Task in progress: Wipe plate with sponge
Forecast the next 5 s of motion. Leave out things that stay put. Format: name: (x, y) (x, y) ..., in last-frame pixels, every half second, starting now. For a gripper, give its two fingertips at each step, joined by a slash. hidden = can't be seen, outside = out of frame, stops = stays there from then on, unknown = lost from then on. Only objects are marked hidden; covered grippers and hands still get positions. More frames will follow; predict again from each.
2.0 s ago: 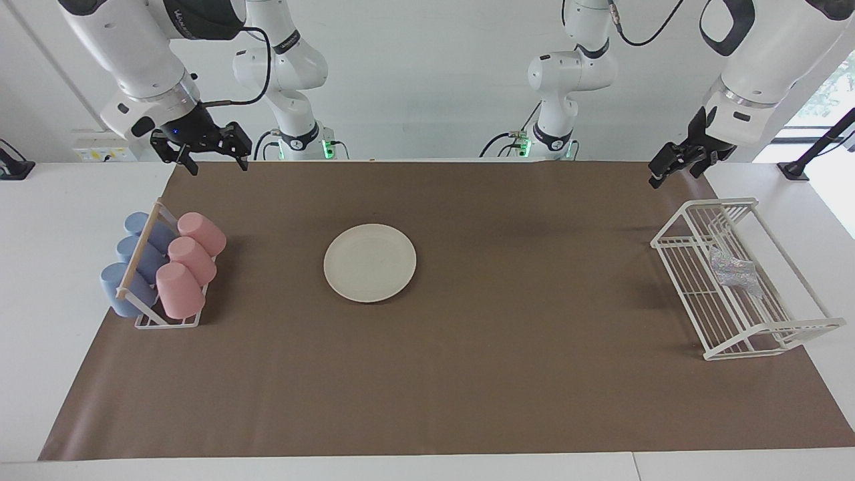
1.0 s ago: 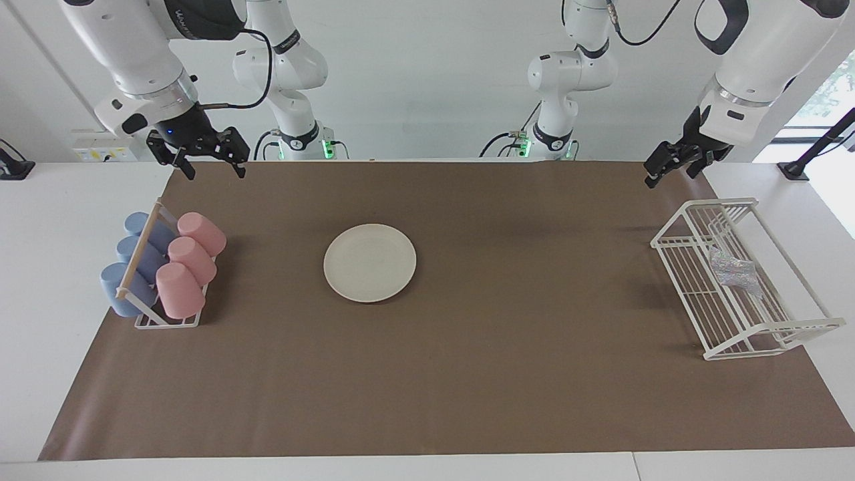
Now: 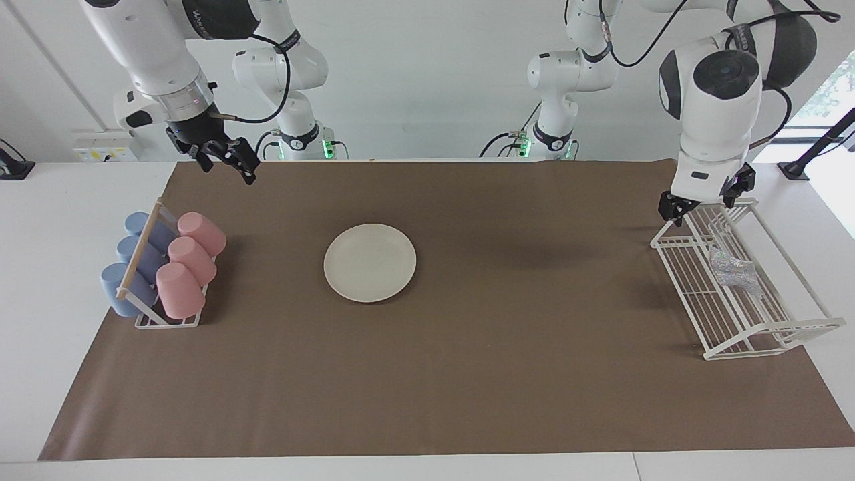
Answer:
silvery mesh sponge: (733, 271) (733, 271) (733, 271) (733, 271) (733, 271) (738, 273) (723, 274) (615, 255) (545, 223) (509, 204) (490, 194)
robot's left gripper: (680, 222)/(727, 204) (689, 259)/(737, 241) (686, 273)/(730, 253) (692, 273)/(730, 256) (704, 272)/(735, 258) (723, 273)/(726, 271) (711, 264)/(713, 263) (618, 247)/(619, 247) (557, 216)/(558, 216) (521, 195)/(521, 196) (501, 187)/(501, 187)
robot's right gripper: (210, 170)/(250, 182) (242, 163)/(272, 185) (248, 165)/(270, 192) (288, 158)/(298, 189) (324, 157)/(330, 188) (335, 156)/(338, 187) (355, 167)/(352, 196) (420, 171)/(417, 201) (435, 175)/(440, 205) (445, 181)/(452, 208) (458, 174)/(464, 201)

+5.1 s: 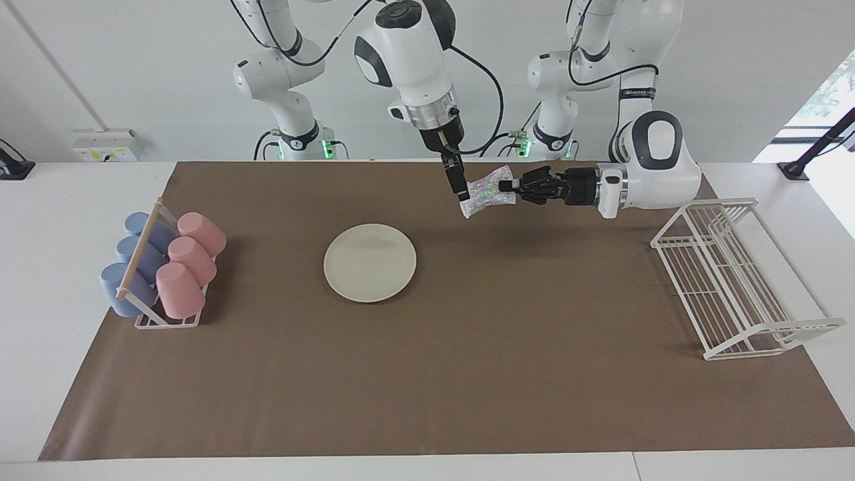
silvery mesh sponge: (488, 192) (488, 192) (488, 192) (488, 192) (488, 192) (488, 192) (488, 191) (464, 205) (419, 230) (375, 255) (384, 254)
robot's left gripper: (502, 187)/(502, 188) (502, 186)/(502, 187) (502, 186)/(502, 187) (502, 186)/(502, 187) (503, 186)/(503, 187) (503, 186)/(503, 187) (501, 185)/(501, 186) (509, 175)/(507, 192) (514, 179)/(517, 197) (538, 193)/(554, 208) (551, 201)/(575, 215)
robot's right gripper: (459, 172)/(465, 200) (467, 173)/(474, 200) (469, 177)/(476, 202) (476, 178)/(483, 203) (476, 180)/(483, 205) (477, 186)/(484, 204) (481, 195)/(483, 198) (477, 197)/(479, 200) (408, 235)/(410, 239) (366, 257)/(368, 261) (380, 257)/(381, 260)

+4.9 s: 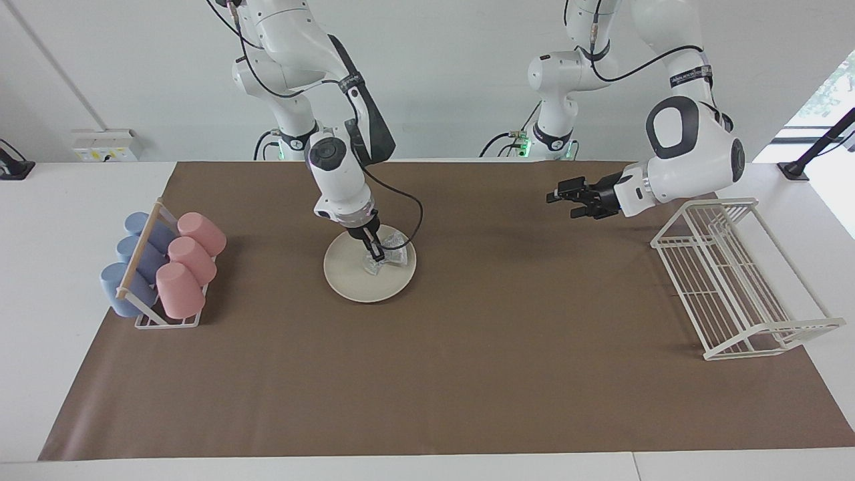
silvery mesh sponge: (385, 254) (383, 257) (365, 264) (369, 265) (371, 266) (363, 270) (363, 270) (386, 263) (401, 259) (426, 247) (459, 212)
robot's left gripper: (549, 200)/(571, 214) (560, 206)/(588, 215) (560, 207)/(587, 214) (560, 208)/(588, 215) (560, 209)/(588, 215) (561, 209)/(588, 216) (562, 211)/(589, 218) (562, 212)/(589, 219) (560, 212)/(588, 219) (551, 211)/(575, 220) (527, 199)/(539, 216)
robot's right gripper: (378, 257)/(380, 260) (380, 259)/(381, 262) (352, 270)/(354, 274) (356, 269)/(358, 272) (394, 262)/(396, 265) (368, 272)/(370, 275) (344, 276)/(346, 279) (384, 264)/(386, 267) (391, 263)/(393, 266) (419, 253)/(420, 257) (451, 215)/(452, 219)

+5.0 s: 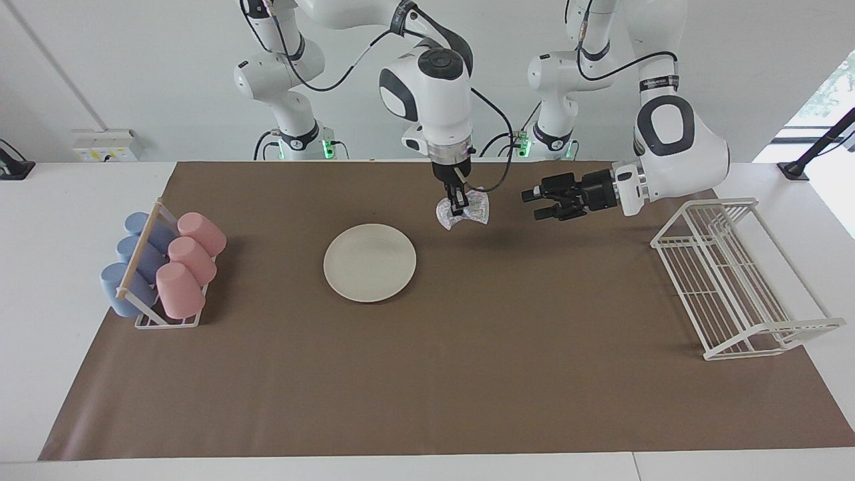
silvery mesh sponge: (462, 208) (470, 203) (472, 202) (473, 202) (474, 205) (482, 211) (501, 216) (522, 217) (560, 210) (619, 200) (684, 213)
robot's left gripper: (525, 198)/(536, 215) (501, 190)/(508, 211) (487, 190)/(493, 208) (485, 199)/(485, 200) (486, 199)/(487, 201) (493, 209)/(493, 210) (502, 213)/(503, 213) (513, 212)/(515, 212) (556, 199)/(558, 199) (611, 189)/(613, 188) (676, 208)/(678, 207)
robot's right gripper: (454, 212)/(456, 216) (464, 205)/(466, 209) (466, 204)/(468, 208) (466, 205)/(467, 209) (462, 195)/(470, 212) (405, 197)/(431, 218) (298, 181)/(337, 194) (226, 182)/(270, 184) (219, 190)/(264, 190) (213, 197)/(259, 195) (172, 189)/(220, 189)

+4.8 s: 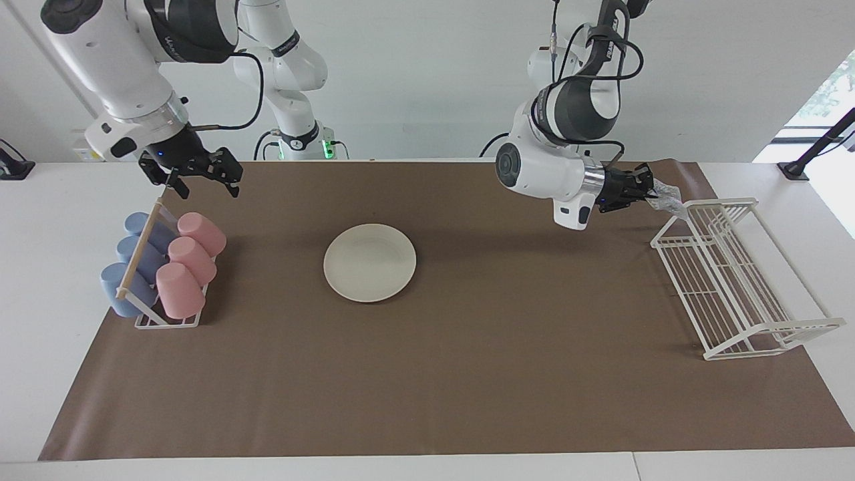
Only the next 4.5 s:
silvery mesh sponge: (667, 199) (719, 242) (743, 265) (741, 272) (735, 273) stops
robot's left gripper: (654, 196)/(656, 195) (718, 245)/(720, 244) (731, 263)/(733, 262) (727, 267)/(729, 266) (710, 277)/(745, 258) (701, 279)/(741, 258) (674, 271)/(718, 249) (654, 233)/(695, 218) (635, 180)/(675, 171) (623, 183)/(663, 177)
robot's right gripper: (189, 196)/(235, 194) (149, 183)/(199, 183) (150, 184)/(200, 183) (150, 184)/(199, 184) (148, 188)/(199, 188) (150, 189)/(200, 188) (152, 189)/(203, 188) stops

